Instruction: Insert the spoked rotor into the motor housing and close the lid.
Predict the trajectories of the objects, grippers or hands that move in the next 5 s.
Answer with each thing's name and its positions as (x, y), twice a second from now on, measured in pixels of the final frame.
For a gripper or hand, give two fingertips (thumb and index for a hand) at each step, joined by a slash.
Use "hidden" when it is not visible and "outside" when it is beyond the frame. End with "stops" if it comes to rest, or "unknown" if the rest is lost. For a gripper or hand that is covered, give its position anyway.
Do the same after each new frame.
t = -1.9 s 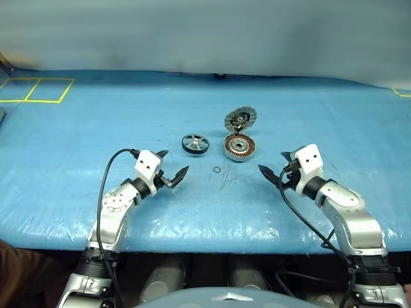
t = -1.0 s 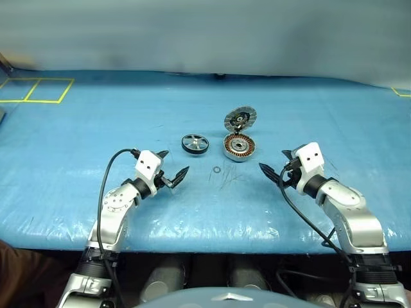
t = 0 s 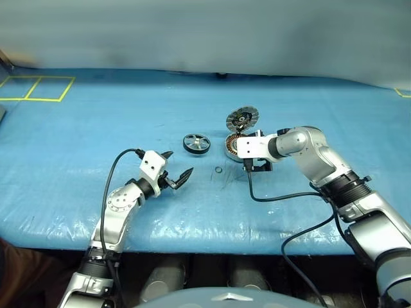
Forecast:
round motor housing with copper coils: (241, 147) (239, 147) (243, 154) (243, 167) (240, 172) stops
round metal motor lid: (242, 119) (241, 120) (247, 126) (250, 139) (247, 143) (248, 143) stops
left gripper: (173, 152)/(193, 167) (174, 153)/(194, 169) (174, 154)/(194, 170) (175, 153)/(194, 170) (175, 153)/(195, 169) (180, 155)/(199, 172) (195, 161)/(210, 182) (204, 161)/(217, 182) (211, 160)/(225, 181) (215, 160)/(228, 181) (222, 168)/(228, 180)
right gripper: (245, 137)/(243, 167) (243, 141)/(242, 164) (247, 150)/(246, 170) (248, 164)/(245, 185) (245, 165)/(242, 194) (243, 162)/(234, 192) (242, 168)/(228, 191) (246, 174)/(232, 194) stops

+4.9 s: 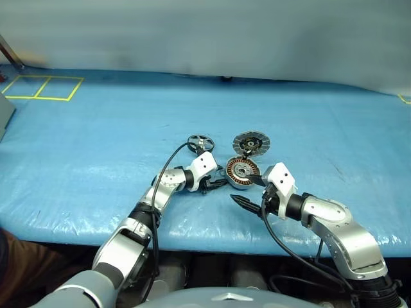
round motor housing with copper coils: (242, 173) (239, 171) (234, 170) (237, 171) stops
small metal washer: (223, 172) (220, 173) (200, 177) (215, 172) (231, 166) (236, 167) stops
spoked rotor with black rim: (200, 144) (197, 144) (191, 144) (195, 144) stops
left gripper: (223, 167)/(229, 181) (221, 169)/(225, 177) (198, 173)/(202, 180) (214, 168)/(218, 176) (230, 161)/(233, 171) (236, 163)/(238, 171) (239, 164)/(242, 171) (240, 164)/(243, 171) (240, 163)/(244, 172) (229, 163)/(234, 173) (216, 164)/(220, 175)
right gripper: (245, 176)/(230, 194) (245, 173)/(230, 191) (247, 173)/(231, 192) (247, 174)/(232, 191) (249, 176)/(233, 191) (254, 180)/(237, 195) (257, 183)/(239, 197) (258, 184)/(239, 198) (258, 184)/(240, 198) (251, 176)/(239, 186) (244, 167)/(238, 171)

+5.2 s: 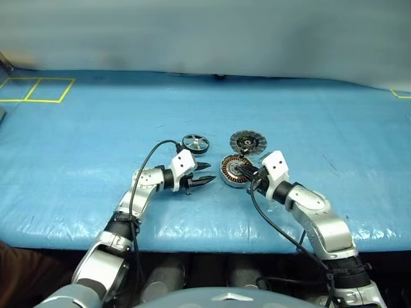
left gripper: (211, 165)/(216, 176) (207, 170)/(213, 182) (207, 172)/(213, 184) (204, 168)/(209, 178) (199, 154)/(202, 163) (195, 140)/(195, 147) (191, 133)/(188, 142) (195, 139)/(190, 148) (196, 132)/(191, 142) (196, 140)/(191, 150) (196, 140)/(191, 150)

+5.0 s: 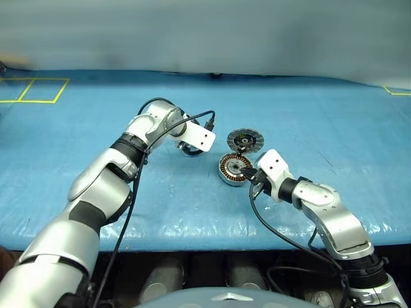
spoked rotor with black rim: (193, 145) (193, 148) (192, 148) (191, 148) (192, 146) (205, 152) (219, 159) (233, 155) (234, 157) (236, 161) (237, 164)
left gripper: (196, 140)/(191, 150) (195, 142)/(190, 151) (193, 142)/(189, 153) (193, 143)/(189, 154) (195, 137)/(193, 154) (209, 142)/(204, 160) (220, 151)/(215, 166) (233, 145)/(229, 162) (234, 146)/(230, 165) (234, 147)/(229, 168) (234, 147)/(229, 171)
right gripper: (243, 167)/(240, 169) (242, 167)/(239, 169) (241, 169)/(238, 171) (241, 169)/(238, 171) (247, 162)/(244, 164) (248, 171)/(245, 173) (247, 183)/(245, 185) (248, 185)/(246, 186) stops

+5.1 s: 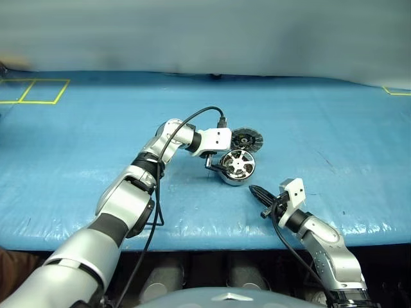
round metal motor lid: (245, 141) (245, 141) (245, 141) (245, 141) (245, 141) (245, 141) (245, 141) (243, 148) (236, 165) (234, 167) (234, 168)
left gripper: (234, 147)/(229, 171) (230, 143)/(226, 169) (221, 146)/(218, 172) (210, 148)/(216, 174) (205, 152)/(215, 177) (202, 151)/(213, 175) (198, 148)/(211, 171) (196, 152)/(209, 175) (195, 151)/(207, 174) (193, 157)/(205, 178) (192, 160)/(204, 182)
right gripper: (251, 185)/(249, 187) (251, 184)/(249, 186) (249, 173)/(246, 176) (234, 159)/(232, 162) (232, 155)/(229, 158) (247, 154)/(244, 156) (275, 134)/(272, 137) (242, 135)/(240, 138) (233, 157)/(231, 160) (232, 164)/(230, 166) (231, 166)/(229, 168)
human hand on the right: outside outside outside outside outside outside outside outside (389, 175)/(388, 159) (387, 174)/(386, 158) (274, 120)/(260, 116)
lower right human hand: outside outside outside outside outside outside (376, 245)/(381, 257) (374, 246)/(379, 258) (368, 248)/(372, 257) (366, 248)/(370, 257) (365, 249)/(369, 257)

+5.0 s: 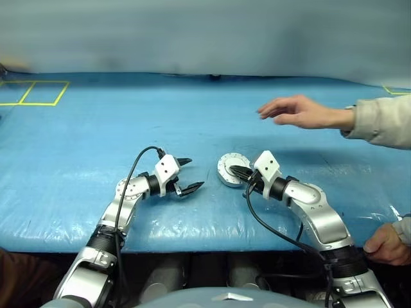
round motor housing with copper coils: (234, 171) (234, 171) (236, 172) (231, 176) (230, 179) (230, 180) (228, 180) stops
round metal motor lid: (234, 168) (235, 167) (236, 168) (232, 150) (230, 146) (231, 149) (227, 155) (222, 160) (223, 165) (224, 172) (225, 176)
left gripper: (192, 160)/(204, 182) (193, 160)/(205, 183) (194, 160)/(206, 183) (194, 161)/(206, 183) (193, 161)/(205, 183) (190, 160)/(203, 182) (188, 162)/(201, 183) (186, 163)/(199, 184) stops
right gripper: (231, 166)/(229, 168) (240, 158)/(237, 160) (256, 157)/(253, 160) (274, 158)/(271, 160) (272, 161)/(269, 164) (260, 154)/(257, 157) (244, 152)/(241, 155) (228, 150)/(225, 153) (224, 157)/(221, 160) (221, 165)/(219, 169) (220, 173)/(217, 176)
human hand on the right: (274, 120)/(260, 116) (232, 143)/(222, 142) (246, 186)/(220, 157) (238, 146)/(221, 143) (258, 134)/(253, 129) (349, 132)/(341, 124) outside outside outside outside outside
lower right human hand: (365, 249)/(369, 257) (367, 250)/(371, 259) (372, 252)/(376, 260) (377, 253)/(383, 263) (375, 253)/(380, 262) (373, 253)/(378, 262) (374, 249)/(379, 259) (374, 244)/(380, 257) stops
human hand on the left: outside outside outside outside (11, 170)/(3, 194) (10, 147)/(9, 167) outside outside outside outside outside

